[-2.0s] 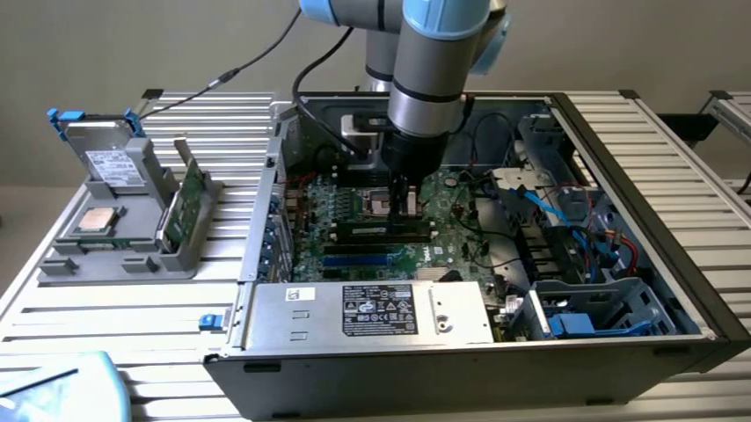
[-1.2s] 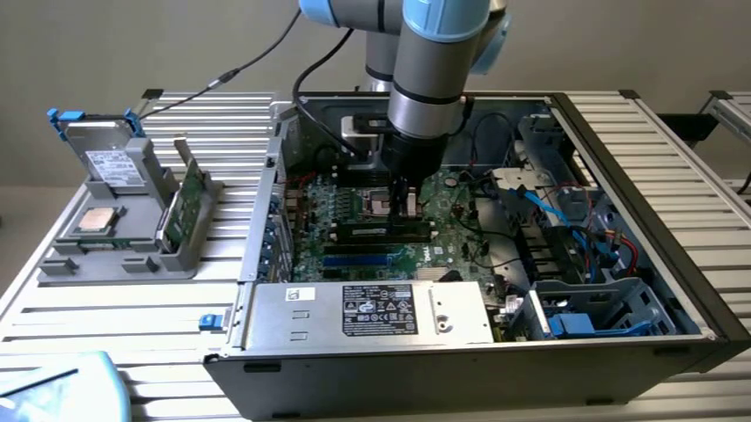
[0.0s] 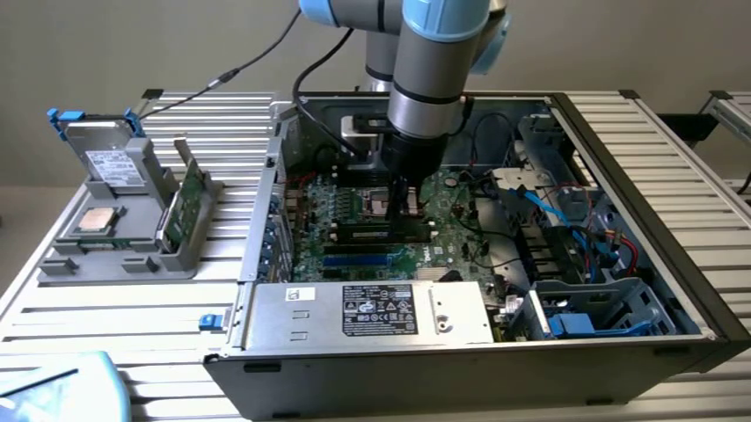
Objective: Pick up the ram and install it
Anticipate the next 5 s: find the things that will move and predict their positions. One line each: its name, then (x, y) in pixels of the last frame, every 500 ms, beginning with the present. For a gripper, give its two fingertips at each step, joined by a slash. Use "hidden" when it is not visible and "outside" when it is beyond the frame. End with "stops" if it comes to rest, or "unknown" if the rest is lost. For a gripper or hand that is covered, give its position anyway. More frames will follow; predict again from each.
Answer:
gripper: (393, 222)/(395, 237) (393, 213)/(396, 231) (391, 203)/(394, 221) (390, 203)/(393, 221) (391, 209)/(392, 216) (391, 212)/(391, 212) (391, 212)/(391, 212) (391, 212)/(391, 212) (400, 214)/(400, 215) (412, 216)/(412, 217) (412, 217)/(413, 218)

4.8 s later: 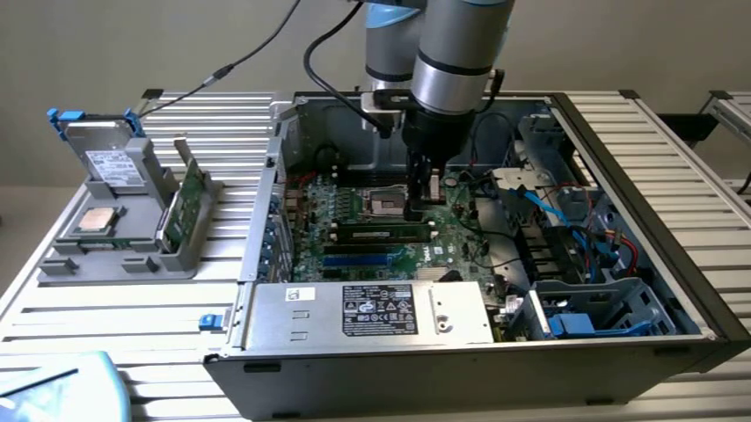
gripper: (412, 217)/(412, 217) (413, 219)/(413, 219) (413, 220)/(413, 221) (413, 221)/(413, 221) (412, 224)/(412, 224) (412, 225)/(412, 226) (412, 227)/(412, 227) (412, 225)/(412, 225) (409, 222)/(409, 222) (397, 221)/(397, 221) (384, 220)/(384, 220)

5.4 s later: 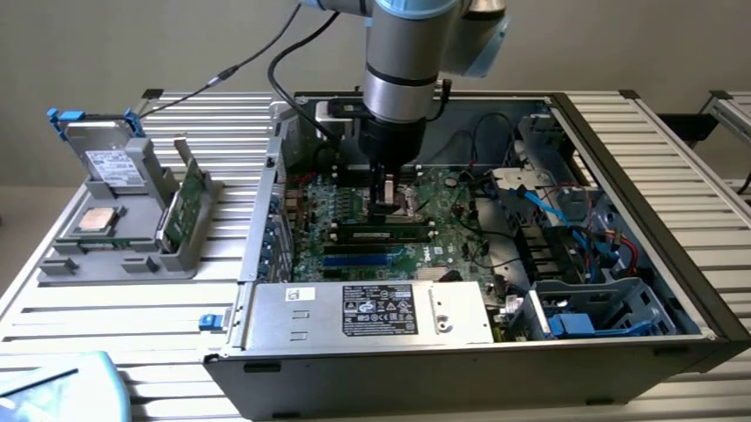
gripper: (375, 220)/(375, 220) (378, 222)/(378, 222) (381, 222)/(381, 222) (381, 226)/(381, 226) (381, 227)/(381, 227) (383, 221)/(383, 221) (391, 221)/(391, 221) stops

